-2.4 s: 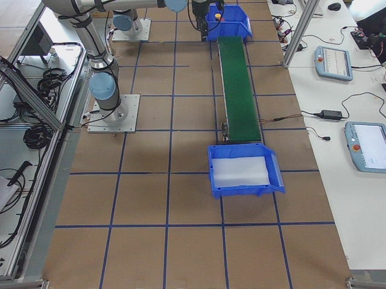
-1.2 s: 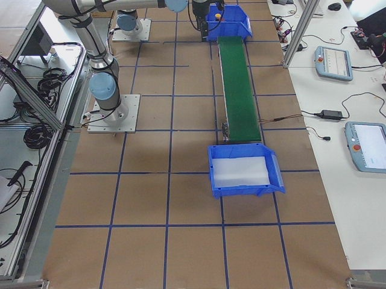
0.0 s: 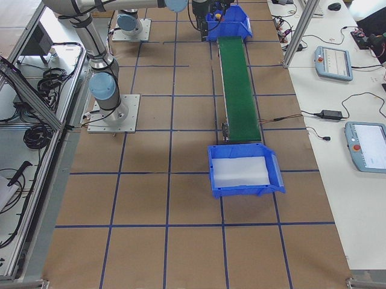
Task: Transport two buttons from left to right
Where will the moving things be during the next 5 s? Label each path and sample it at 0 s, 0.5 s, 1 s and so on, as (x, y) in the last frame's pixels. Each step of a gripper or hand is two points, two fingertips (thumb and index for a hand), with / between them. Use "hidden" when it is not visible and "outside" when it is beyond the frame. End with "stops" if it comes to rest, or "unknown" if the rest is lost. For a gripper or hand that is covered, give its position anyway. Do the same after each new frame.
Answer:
red push button: hidden hidden hidden hidden (222, 15) (225, 20) (227, 25) (230, 30) (232, 34) stops
robot's left gripper: (223, 16)/(212, 19) (226, 22)/(214, 23) (227, 23)/(215, 24) (224, 24)/(218, 24) (224, 16)/(219, 17) (224, 12)/(219, 13) (229, 24)/(223, 24) (232, 31)/(227, 31) (234, 34)/(228, 34) (237, 31)/(227, 33) (239, 16)/(226, 20)

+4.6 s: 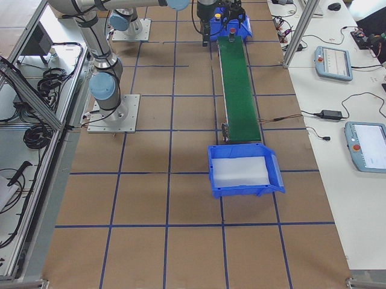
red push button: (232, 35) (232, 36) (232, 37) (232, 39) (233, 40) (233, 41) (233, 42) (233, 44) (233, 45) stops
yellow push button: (218, 19) (218, 19) (218, 19) (218, 19) (218, 19) (218, 19) (218, 18) (222, 15) (226, 12) (228, 19) (230, 26)
robot's left gripper: (238, 29)/(226, 31) (239, 14)/(226, 18) (232, 7)/(221, 10) (224, 14)/(212, 15) (224, 16)/(212, 16) (224, 18)/(213, 19) (220, 20)/(215, 20) (224, 14)/(219, 15) (232, 13)/(226, 15) (234, 21)/(229, 22) (233, 28)/(228, 29)
robot's right gripper: (203, 34)/(205, 46) (203, 35)/(205, 47) (203, 35)/(205, 47) (203, 35)/(205, 48) (204, 36)/(206, 49) (205, 37)/(207, 50) (204, 36)/(206, 48) (203, 36)/(206, 49) (202, 39)/(206, 51) stops

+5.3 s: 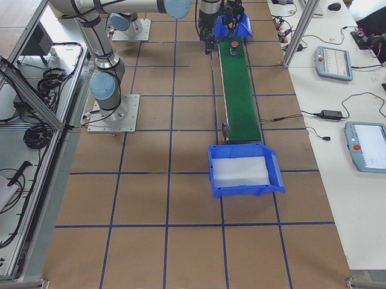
red push button: (234, 48) (234, 50) (234, 51) (234, 53) (235, 54) (235, 56) (235, 57) (236, 59) (236, 60) (236, 62) (236, 63)
yellow push button: (231, 30) (232, 33) (232, 35) (233, 36) (233, 37) (233, 39) (233, 40) (233, 41) (234, 43) stops
robot's left gripper: (234, 30)/(228, 31) (234, 32)/(228, 33) (236, 28)/(223, 30) (225, 9)/(211, 12) outside/(200, 5) outside outside outside outside stops
robot's right gripper: (202, 41)/(207, 54) (202, 41)/(207, 54) (202, 40)/(207, 53) (201, 41)/(207, 54) (202, 42)/(208, 55) (203, 44)/(208, 57) (202, 44)/(208, 57) (202, 46)/(208, 59) (201, 47)/(207, 59) (202, 50)/(209, 63) (203, 57)/(213, 71)

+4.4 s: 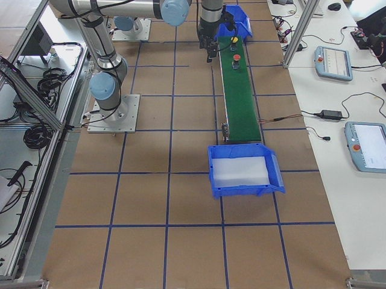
yellow push button: (234, 44) (234, 45) (234, 46) hidden hidden hidden (235, 52) (235, 53) (236, 55) (236, 56) (236, 58)
robot's right gripper: (202, 49)/(209, 62) (203, 56)/(212, 69) (206, 72)/(220, 84) (218, 86)/(237, 96) (224, 100)/(243, 108) (225, 109)/(244, 114) (225, 111)/(244, 114) (226, 112)/(245, 113) (230, 116)/(249, 116) stops

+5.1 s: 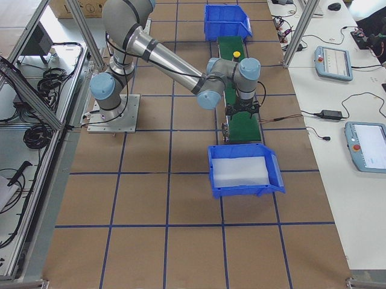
yellow push button: (236, 58) (236, 60) (236, 62) (237, 63) (237, 64) (237, 66) (237, 67) (238, 69) hidden hidden hidden
human hand: outside outside outside outside (371, 28)/(365, 33) outside outside outside outside (362, 21)/(356, 22) outside

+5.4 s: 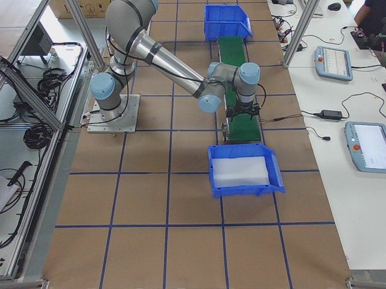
robot's right gripper: (232, 120)/(250, 119) (233, 120)/(250, 119) (233, 121)/(251, 120) (236, 122)/(254, 121) (239, 123)/(256, 121) (239, 123)/(256, 121) (238, 121)/(255, 119) (237, 118)/(254, 116) (237, 119)/(254, 116) (238, 119)/(253, 117) (242, 120)/(250, 119)

